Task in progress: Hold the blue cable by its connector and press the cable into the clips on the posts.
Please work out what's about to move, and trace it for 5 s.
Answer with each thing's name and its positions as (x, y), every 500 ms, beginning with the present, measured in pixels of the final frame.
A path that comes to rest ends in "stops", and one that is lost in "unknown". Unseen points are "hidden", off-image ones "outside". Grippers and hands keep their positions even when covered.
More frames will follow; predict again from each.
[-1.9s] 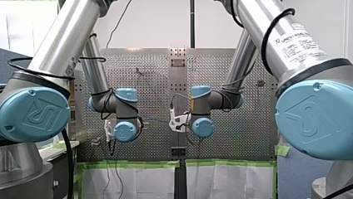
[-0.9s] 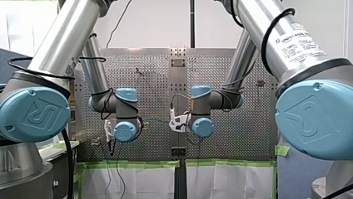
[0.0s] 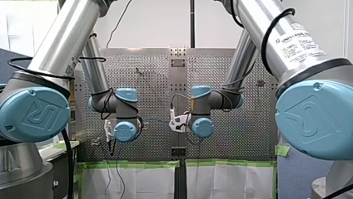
blue cable: (119, 157) (119, 157) (119, 157) (119, 157) (119, 158) (118, 159) (116, 159) (116, 156) (115, 153) (115, 149) (115, 145)
robot's left gripper: (139, 121) (139, 121) (139, 121) (139, 121) (139, 121) (137, 123) (121, 132) (121, 129) (124, 122) (125, 115) (127, 106)
robot's right gripper: (188, 118) (188, 118) (188, 118) (188, 118) (190, 128) (190, 129) (190, 129) (189, 123) (183, 110) (183, 104) (182, 104)

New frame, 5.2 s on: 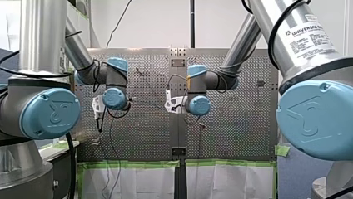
blue cable: (116, 143) (115, 141) (115, 139) (115, 136) (116, 134) (115, 133) (114, 133) (113, 133) (115, 133) stops
robot's left gripper: (127, 104) (129, 98) (130, 92) (128, 80) (132, 80) (128, 80) (123, 70) (124, 65) (125, 68) (128, 68) (129, 70)
robot's right gripper: (182, 103) (180, 100) (178, 97) (177, 97) (176, 95) (174, 90) (171, 81) (169, 73) stops

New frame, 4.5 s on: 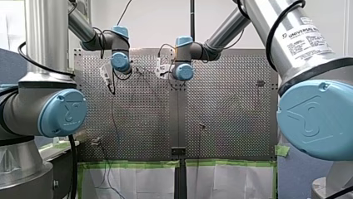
robot's left gripper: (128, 68) (129, 70) (129, 71) (129, 69) (130, 72) (130, 72) (128, 73) (129, 73) (130, 75) (131, 72) (130, 76)
robot's right gripper: (170, 73) (170, 72) (169, 72) (169, 74) (170, 74) (173, 75) (177, 74) (179, 74) stops

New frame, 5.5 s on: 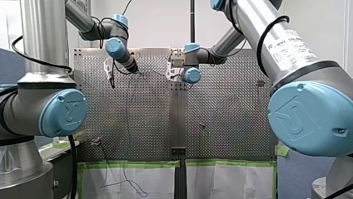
robot's left gripper: (135, 68) (137, 68) (137, 67) (137, 67) (140, 65) (143, 69) (148, 67) (148, 72) (148, 67) stops

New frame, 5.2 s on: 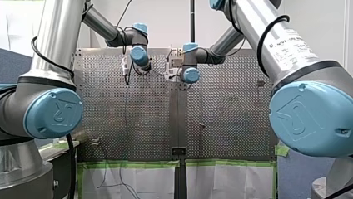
blue cable: (125, 134) (126, 133) (127, 132) (127, 129) (128, 127) (129, 125) (129, 124) (130, 123) (131, 123) stops
robot's left gripper: (148, 66) (150, 65) (154, 62) (159, 72) (165, 85) (169, 91) (173, 96) (181, 105) (185, 109) (188, 116) (188, 122)
robot's right gripper: (178, 75) (178, 76) (182, 80) (188, 90) (196, 98) (202, 101) (205, 106) (207, 109) (213, 119) (216, 121) (218, 129)

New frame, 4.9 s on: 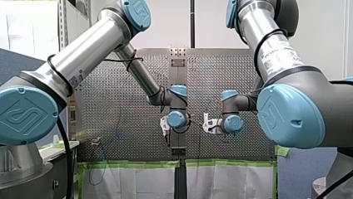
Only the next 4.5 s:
robot's left gripper: (188, 119) (190, 131) (191, 134) (195, 132) (198, 128) (201, 132) (202, 129) (198, 128) (198, 126) (197, 130)
robot's right gripper: (218, 129) (221, 131) (223, 130) (224, 129) (228, 128) (231, 126) (232, 124) stops

